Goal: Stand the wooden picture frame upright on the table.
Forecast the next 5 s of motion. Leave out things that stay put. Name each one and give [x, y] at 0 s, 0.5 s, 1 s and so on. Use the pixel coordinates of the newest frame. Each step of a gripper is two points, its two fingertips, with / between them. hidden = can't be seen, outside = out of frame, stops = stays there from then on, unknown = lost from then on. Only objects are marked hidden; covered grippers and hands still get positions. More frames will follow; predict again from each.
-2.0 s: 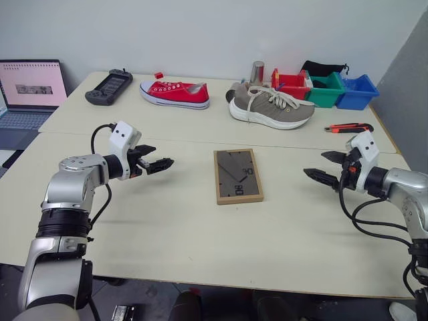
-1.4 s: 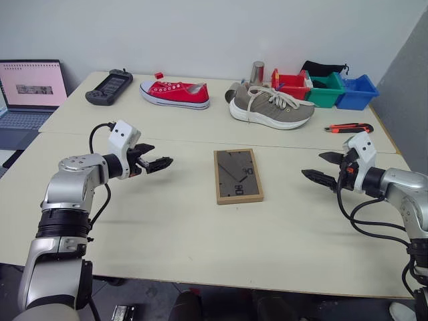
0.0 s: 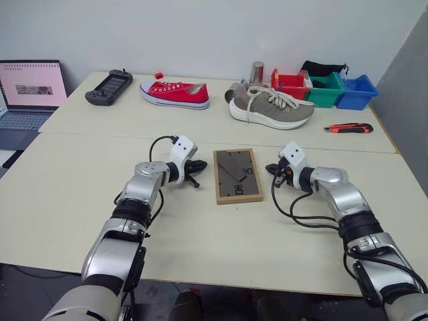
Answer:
wooden picture frame: [237, 176] [241, 182] [245, 188] [247, 193] [248, 198] [249, 203] [249, 203] [249, 203] [249, 203] [241, 204] [232, 205]
left gripper: [207, 165]/[206, 162] [216, 173]/[215, 171] [223, 180]/[222, 178] [224, 186]/[223, 184] [225, 191]/[224, 189] [225, 195]/[225, 193] [204, 182]/[203, 180] [195, 199]/[191, 195] [215, 196]/[211, 199] [232, 203]/[225, 208] [239, 208]/[233, 211]
right gripper: [265, 168]/[267, 167] [266, 178]/[267, 176] [268, 186]/[269, 184] [270, 190]/[271, 188] [272, 195]/[273, 193] [273, 197]/[274, 195] [289, 195]/[291, 193] [287, 196]/[288, 194] [280, 196]/[281, 194] [265, 199]/[266, 197] [254, 197]/[255, 195]

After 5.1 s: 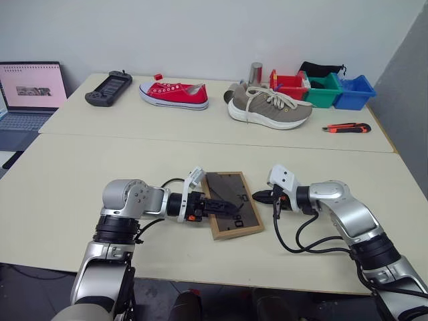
wooden picture frame: [231, 205] [231, 204] [232, 202] [230, 188] [228, 179] [227, 172] [227, 174] [234, 185] [239, 190] [240, 193] [241, 169]
left gripper: [240, 209]/[234, 211] [237, 213]/[232, 214] [234, 213]/[230, 215] [231, 201]/[227, 203] [228, 193]/[225, 195] [226, 186]/[224, 189] [227, 188]/[225, 191] [233, 197]/[230, 199] [237, 203]/[233, 204] [235, 203]/[230, 205] [220, 187]/[211, 185]
right gripper: [251, 197]/[253, 195] [253, 194]/[254, 192] [256, 191]/[257, 189] [253, 184]/[257, 176] [232, 184]/[241, 165] [222, 183]/[235, 157] [255, 179]/[265, 157] [262, 171]/[265, 140] [247, 185]/[246, 164] [243, 178]/[241, 170] [246, 164]/[247, 156]

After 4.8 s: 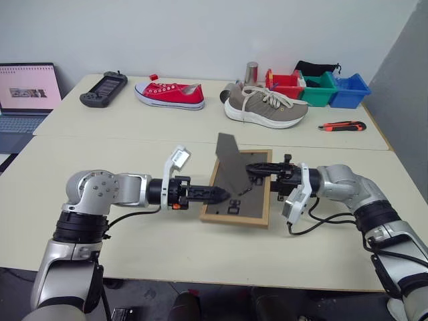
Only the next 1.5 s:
wooden picture frame: [240, 188] [243, 141] [228, 139] [231, 145]
left gripper: [230, 195]/[223, 198] [206, 174]/[193, 167] [198, 175]/[180, 164] [192, 175]/[174, 163]
right gripper: [246, 177]/[245, 168] [245, 146]/[250, 138] [228, 143]/[236, 138] [226, 156]/[234, 150]

